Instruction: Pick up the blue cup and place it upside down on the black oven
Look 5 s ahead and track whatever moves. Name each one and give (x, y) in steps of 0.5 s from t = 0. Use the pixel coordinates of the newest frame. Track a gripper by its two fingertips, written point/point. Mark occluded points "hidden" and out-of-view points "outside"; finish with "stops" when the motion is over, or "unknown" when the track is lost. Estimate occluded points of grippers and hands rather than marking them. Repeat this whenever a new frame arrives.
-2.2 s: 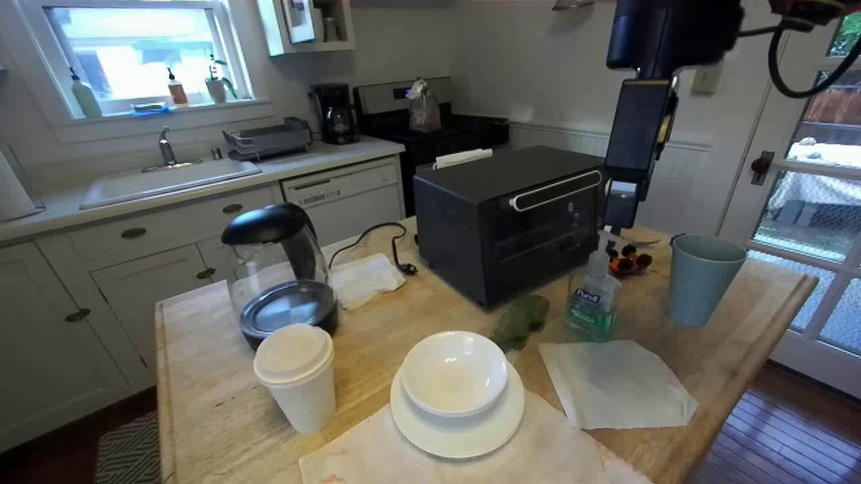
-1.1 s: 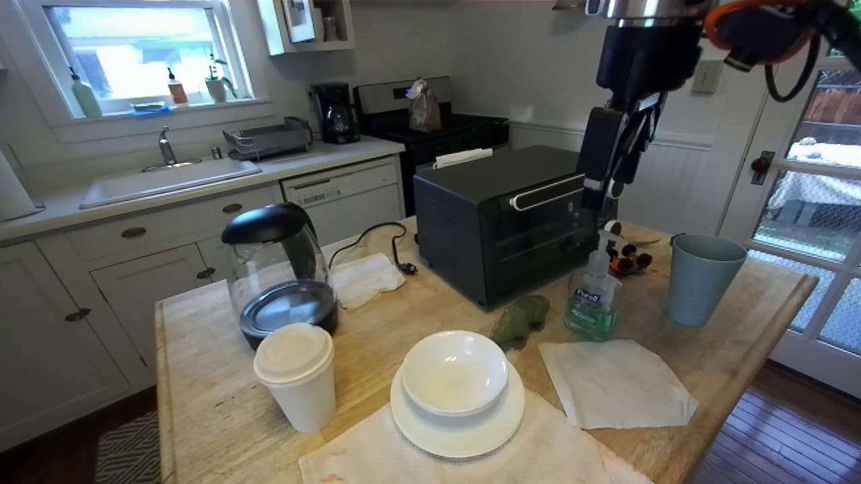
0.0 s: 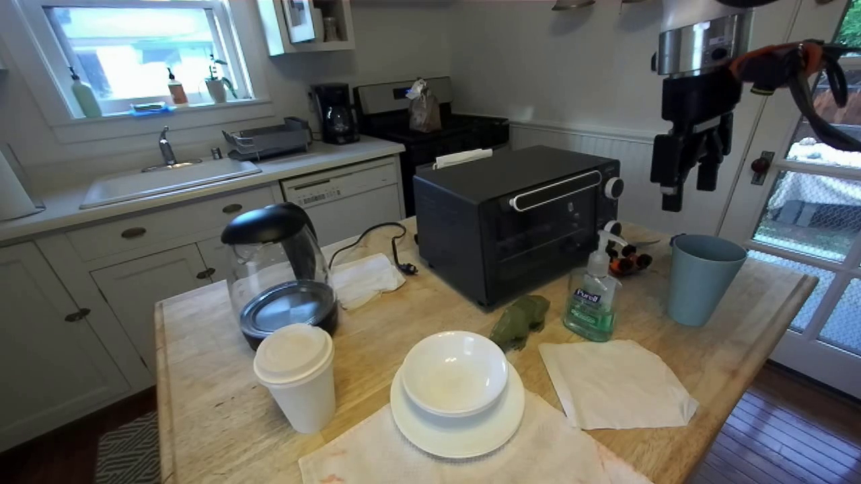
light blue cup: (702, 277) (702, 277) (702, 277) (702, 278) (702, 279) (702, 279) (700, 276) (699, 273) (694, 292) (691, 309) (683, 310)
gripper: (705, 189)/(672, 209) (736, 206)/(713, 226) (743, 210)/(721, 231) (757, 236)/(740, 258) (731, 244)/(714, 259) (716, 242)/(696, 259) (728, 239)/(703, 258) (743, 246)/(714, 265) (729, 267)/(691, 276) (727, 275)/(684, 279) (713, 264)/(670, 266)

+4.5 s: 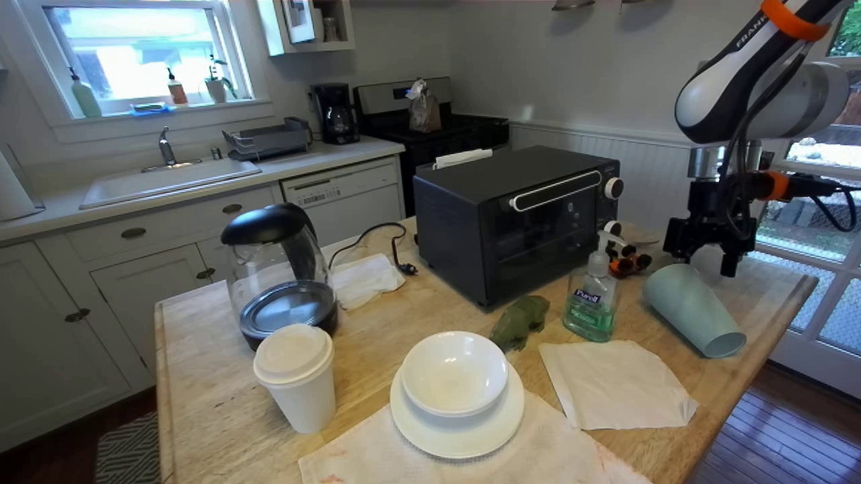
light blue cup: (691, 309) (683, 310) (673, 311) (659, 315) stops
gripper: (727, 276)/(684, 279) (712, 263)/(669, 264) (689, 243)/(649, 247) (706, 247)/(664, 250) (737, 283)/(690, 287) (717, 305)/(673, 312) (702, 313)/(662, 323) (687, 310)/(649, 319) (676, 314)/(649, 321) (682, 314)/(648, 324) (681, 324)/(653, 335)

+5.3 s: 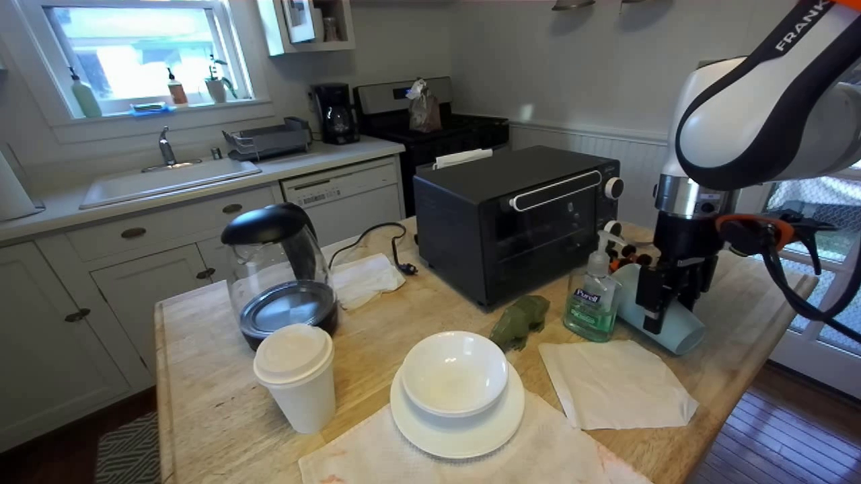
light blue cup: (654, 308) (678, 273) (680, 256) (676, 256) (665, 249) (661, 245) (656, 239) (653, 223) (650, 206) (643, 183) (640, 182)
gripper: (680, 319)/(653, 331) (707, 278)/(689, 297) (708, 257)/(692, 278) (704, 257)/(690, 279) (697, 251)/(681, 266) (697, 248)/(680, 260) (689, 247)/(666, 255) (683, 240)/(652, 241) (686, 218)/(649, 211) (680, 196)/(639, 182) (677, 195)/(636, 180)

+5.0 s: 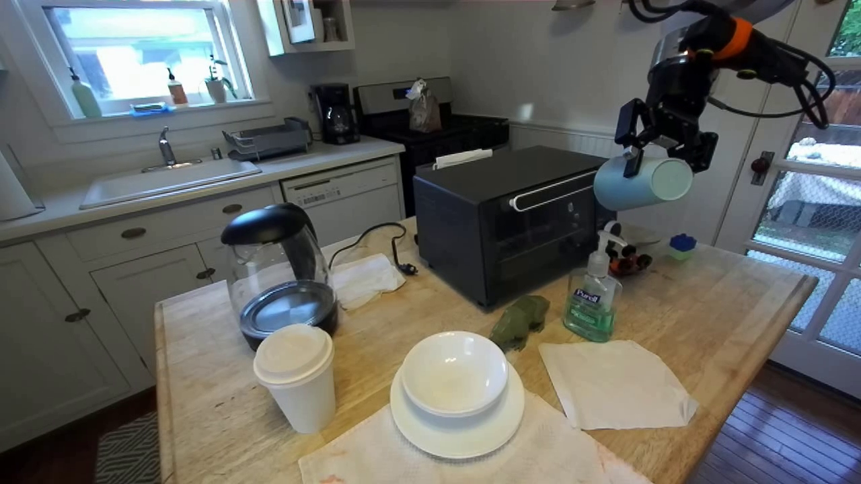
light blue cup: (640, 182) (626, 161) (603, 142) (585, 137) (567, 133) (551, 130) (545, 133) stops
gripper: (677, 195)/(636, 180) (664, 172)/(621, 149) (632, 147)/(589, 123) (605, 115)/(567, 95) (579, 115)/(549, 100) (560, 125)/(536, 112) (552, 130)/(531, 118) (550, 130)/(530, 118) (557, 131)/(531, 115) (554, 119)/(529, 102) (553, 74)/(528, 55)

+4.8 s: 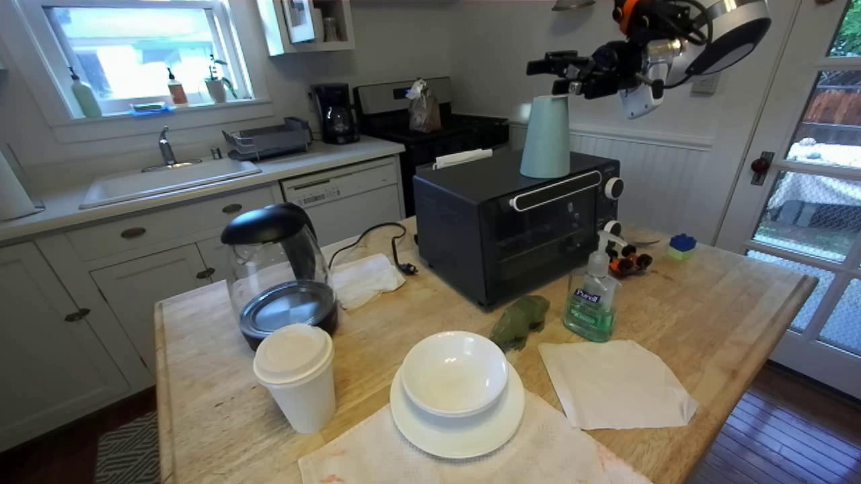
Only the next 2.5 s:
gripper: (554, 92)/(528, 75) (563, 64)/(531, 41) (592, 58)/(547, 30) (620, 67)/(567, 39) (622, 68)/(573, 44) (597, 58)/(558, 38)

